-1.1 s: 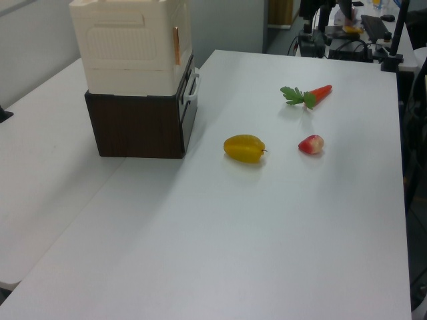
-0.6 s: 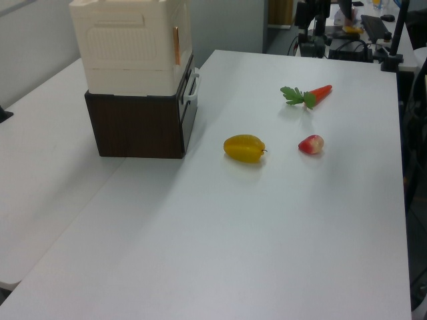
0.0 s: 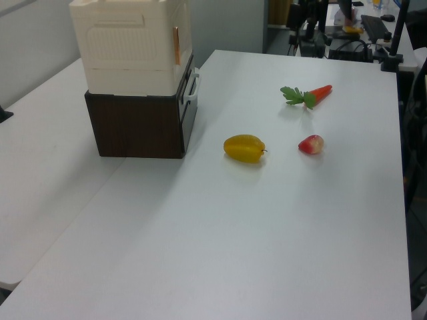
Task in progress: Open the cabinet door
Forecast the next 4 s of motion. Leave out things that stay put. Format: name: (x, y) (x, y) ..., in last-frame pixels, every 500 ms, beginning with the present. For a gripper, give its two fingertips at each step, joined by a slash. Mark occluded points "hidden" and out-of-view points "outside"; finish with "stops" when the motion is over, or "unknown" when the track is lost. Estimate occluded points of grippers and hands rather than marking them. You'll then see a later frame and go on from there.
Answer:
cream cabinet door with orange handle: (180, 29) (180, 29) (180, 29) (180, 29) (180, 29) (180, 29) (184, 29) (197, 29) (216, 26)
gripper: (307, 39)/(292, 45) (259, 37)/(246, 43) (221, 41)/(209, 49) (195, 39)/(183, 48) (183, 38)/(175, 44) (177, 37)/(175, 39) (180, 38)/(178, 39) (207, 36)/(206, 37) (272, 38)/(265, 42)

